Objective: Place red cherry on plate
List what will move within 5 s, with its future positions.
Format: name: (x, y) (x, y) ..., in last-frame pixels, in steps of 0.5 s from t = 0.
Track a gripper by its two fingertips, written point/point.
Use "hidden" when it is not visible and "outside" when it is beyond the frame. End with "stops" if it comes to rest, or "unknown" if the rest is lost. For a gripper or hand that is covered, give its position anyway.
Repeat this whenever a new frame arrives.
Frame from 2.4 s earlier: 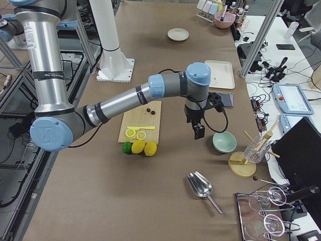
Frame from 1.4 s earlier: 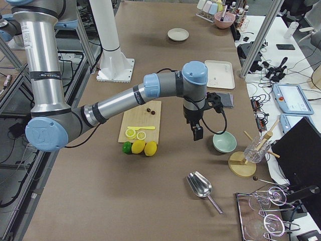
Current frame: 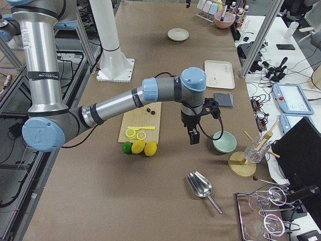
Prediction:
cream round plate: (178, 34) (178, 34) (178, 34) (178, 34) (178, 34) (178, 34) (180, 32) (181, 31) (183, 29) (190, 24) (184, 43)
robot's left gripper: (187, 9)/(186, 10) (186, 18)/(185, 20) (183, 25)/(182, 27) (179, 27)/(178, 29) (178, 29)/(177, 31) (177, 30)/(177, 33) (177, 32)/(177, 33) (176, 33)/(176, 33) (184, 25)/(184, 25) (188, 21)/(188, 21) (183, 38)/(183, 38)

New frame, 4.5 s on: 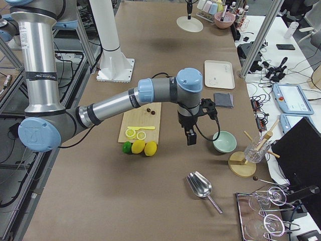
cream round plate: (190, 24) (184, 43) (182, 56) (181, 64) (178, 67) (175, 69) stops
robot's left gripper: (188, 21)/(188, 21) (183, 38)/(183, 38) (180, 51)/(180, 52) (180, 59)/(180, 59) (177, 63)/(177, 63) (175, 64)/(175, 64) (174, 64)/(174, 65) (173, 55)/(172, 58) (177, 38)/(176, 41) (182, 18)/(181, 20) (185, 4)/(184, 6)

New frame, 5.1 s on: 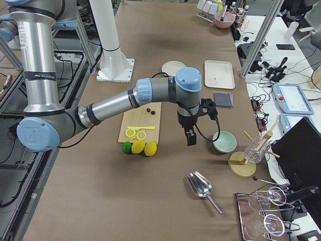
robot's left gripper: (186, 4)/(184, 5) outside outside stops
robot's right gripper: (185, 128)/(190, 145) (184, 128)/(190, 145) (184, 129)/(189, 146) (184, 127)/(188, 143) (182, 119)/(185, 133) (173, 103)/(174, 115) (163, 97)/(163, 106) (155, 100)/(154, 109) (152, 105)/(151, 113) (150, 109)/(150, 112) (150, 109)/(150, 110)

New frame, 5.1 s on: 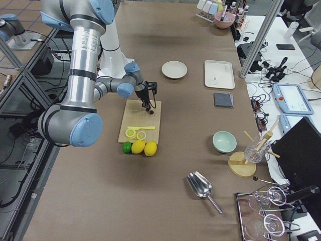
dark red cherry pair: (149, 111) (160, 98) (170, 86) (178, 73) (176, 60) (176, 60) (177, 63) (177, 66) (174, 68) (172, 69) hidden
robot's right gripper: (150, 109)/(150, 110) (160, 106)/(160, 107) (176, 89)/(176, 90) (178, 68)/(178, 69) (175, 56)/(175, 56) (174, 59)/(174, 59) (178, 63)/(178, 64) (174, 67)/(174, 67) (170, 68)/(171, 68) (172, 67)/(173, 68) (176, 64)/(177, 69)

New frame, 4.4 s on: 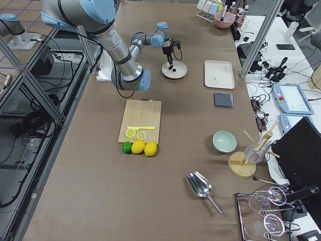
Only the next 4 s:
robot's left gripper: outside outside outside outside outside outside stops
robot's right gripper: (172, 68)/(172, 68) (175, 64)/(175, 68) (180, 71)/(183, 78) (185, 96)/(190, 104) (180, 123)/(186, 135) (175, 129)/(181, 145) (170, 145)/(176, 162) (167, 164)/(171, 183) (167, 167)/(170, 187)

